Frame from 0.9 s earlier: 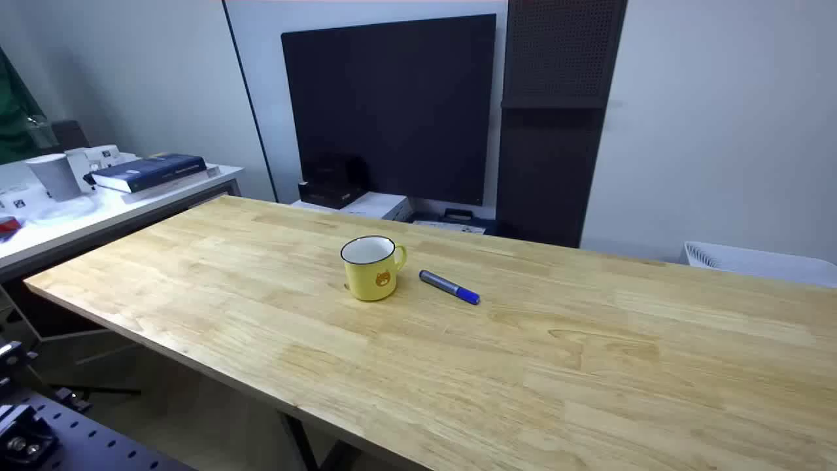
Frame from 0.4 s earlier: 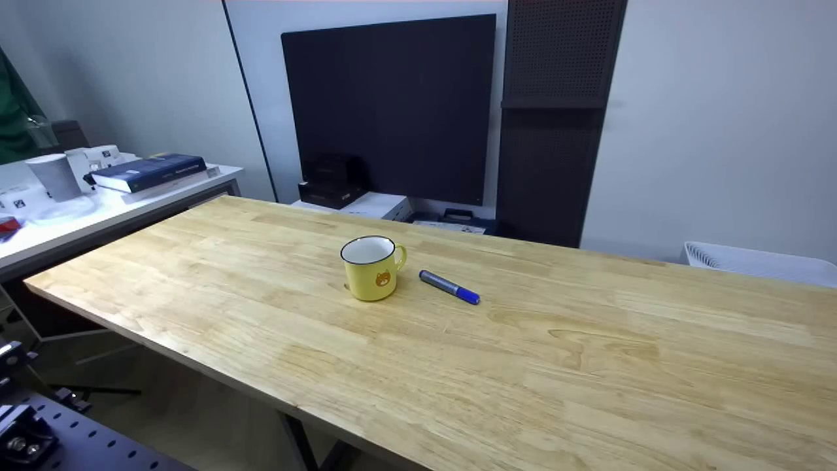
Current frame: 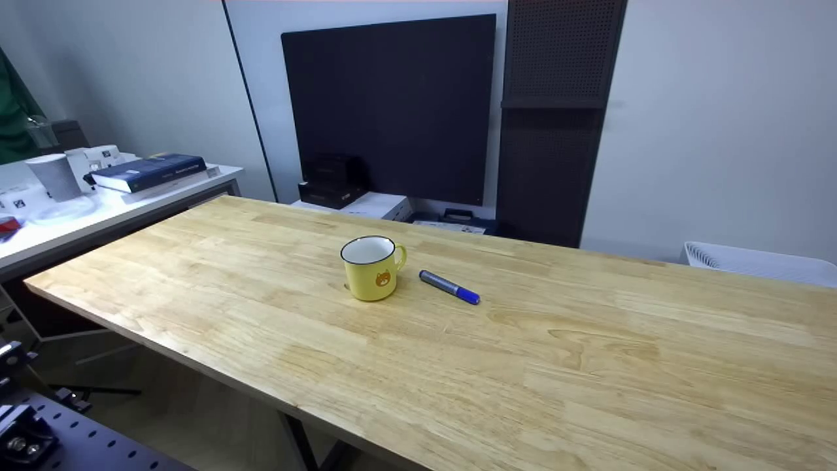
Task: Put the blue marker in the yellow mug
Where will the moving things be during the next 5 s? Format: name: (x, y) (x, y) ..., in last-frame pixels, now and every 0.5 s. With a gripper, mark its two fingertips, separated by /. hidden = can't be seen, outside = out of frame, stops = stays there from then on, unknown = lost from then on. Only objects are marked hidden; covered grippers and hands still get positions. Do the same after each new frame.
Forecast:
gripper: outside outside (321, 8)/(246, 6) (336, 20)/(256, 22) (456, 77)/(362, 92) (468, 84)/(373, 98) (524, 94)/(450, 124) (512, 206)/(451, 213) (507, 210)/(448, 221) (468, 216)/(417, 230) (451, 222)/(406, 240)

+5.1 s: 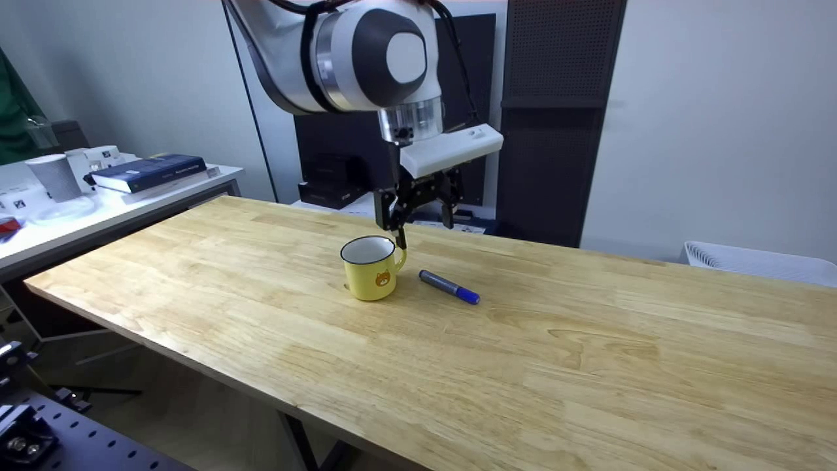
blue marker: (449, 287) (449, 287) (449, 287) (449, 286) (456, 279) (459, 273) (426, 243) (377, 201) (363, 213) (366, 253) (366, 255)
gripper: (448, 228)/(406, 247) (450, 233)/(410, 254) (480, 262)/(446, 285) (492, 282)/(464, 306) (481, 275)/(462, 292) (471, 278)/(465, 284) (465, 246)/(459, 251) (400, 200)/(391, 203) (382, 188)/(355, 192) (380, 239)/(376, 240) (403, 214)/(395, 217)

